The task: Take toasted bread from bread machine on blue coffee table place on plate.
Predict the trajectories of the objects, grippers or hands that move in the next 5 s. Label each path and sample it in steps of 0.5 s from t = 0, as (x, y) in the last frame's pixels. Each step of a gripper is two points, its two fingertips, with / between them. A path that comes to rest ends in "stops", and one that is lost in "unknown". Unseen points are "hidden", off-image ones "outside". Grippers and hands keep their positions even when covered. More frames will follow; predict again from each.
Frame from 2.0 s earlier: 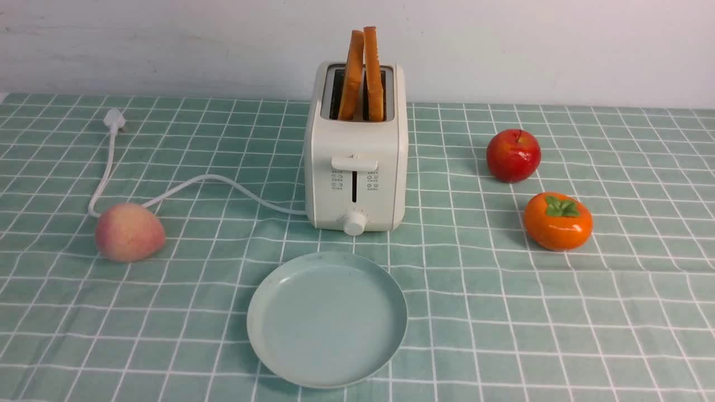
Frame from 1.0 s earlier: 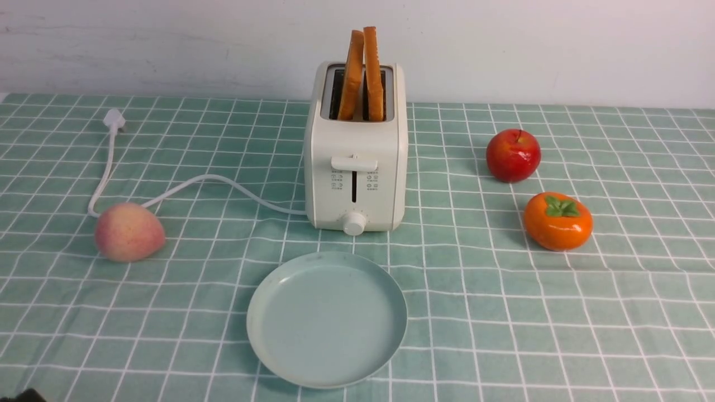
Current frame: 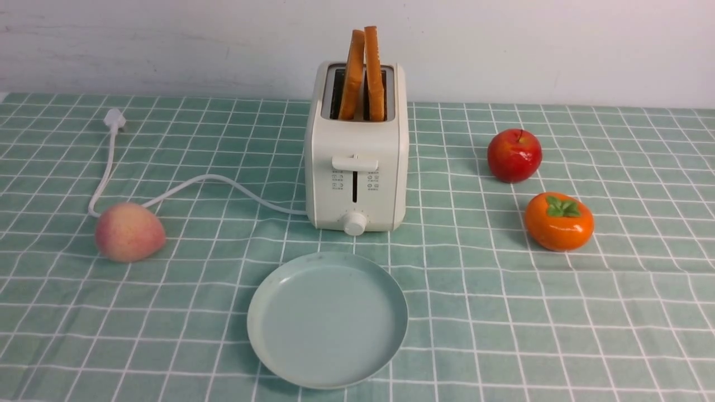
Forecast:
toasted bread slice: (352, 84) (352, 84) (352, 84) (352, 84) (352, 84) (352, 84) (352, 84) (345, 64) (319, 78) (293, 92) (349, 197)
robot's left gripper: outside (73, 265)/(73, 265) (217, 88)/(217, 88) (337, 54)/(337, 54) (348, 86)/(371, 93) (331, 91)/(359, 105) (352, 70)/(379, 85) (345, 25)/(354, 29) outside (262, 59)/(273, 59) (324, 149)/(331, 143)
robot's right gripper: outside outside outside (700, 360)/(701, 360) (697, 358)/(699, 358) (694, 358)/(697, 358) (694, 358)/(696, 358) (693, 358)/(697, 358) (687, 359)/(691, 359) (680, 360)/(686, 360) (677, 361)/(683, 361)

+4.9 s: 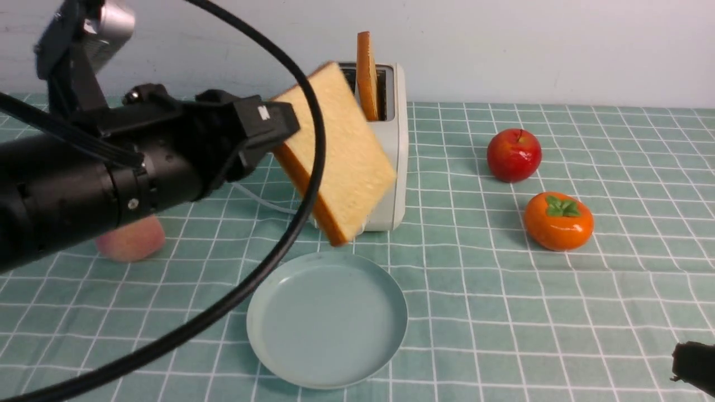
toasted bread slice: (333, 153) (411, 371) (313, 279) (316, 292) (310, 318) (308, 327) stops
toasted bread slice: (368, 84) (368, 84) (368, 84) (368, 84) (368, 84) (368, 84) (368, 84) (368, 84) (368, 71) (387, 56) (433, 109)
robot's left gripper: (283, 121)/(291, 117) (369, 334)/(377, 328) (265, 244)/(269, 237) (277, 262)/(280, 256) (271, 287)/(281, 274) (240, 303)/(260, 292) (152, 246)/(163, 244) (89, 309)/(89, 309) (61, 379)/(61, 379) outside (47, 397)/(47, 397)
robot's right gripper: (678, 360)/(684, 361) (674, 385)/(681, 385) (653, 389)/(660, 389) (650, 367)/(658, 366) (651, 352)/(660, 351) (627, 274)/(637, 272) (558, 219)/(567, 218) (392, 94)/(412, 90) (342, 87)/(380, 78) outside (454, 103)/(460, 104)

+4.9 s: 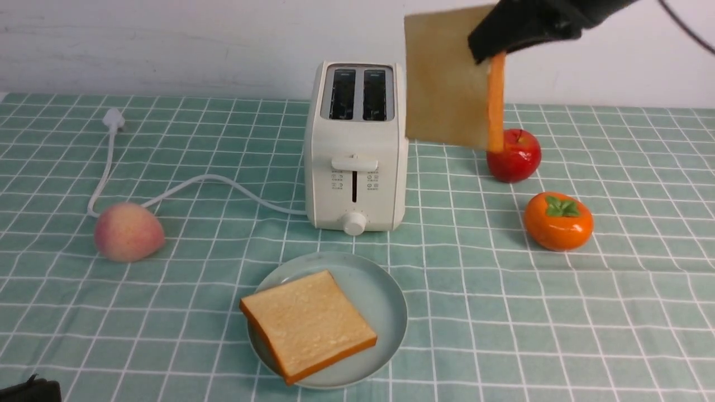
toasted bread slice: (454, 78) (350, 231) (320, 301) (329, 314) stops
robot's left gripper: (50, 400)/(50, 400) (47, 396)/(47, 396) (47, 396)/(47, 396) (36, 373)/(36, 373) outside (41, 224)/(41, 224) (79, 239)/(79, 239) (87, 239)/(87, 239) (8, 284)/(9, 284) outside outside
robot's right gripper: (474, 45)/(482, 45) (349, 255)/(355, 258) (339, 275)/(357, 285) (460, 217)/(481, 224) outside outside outside outside outside outside outside

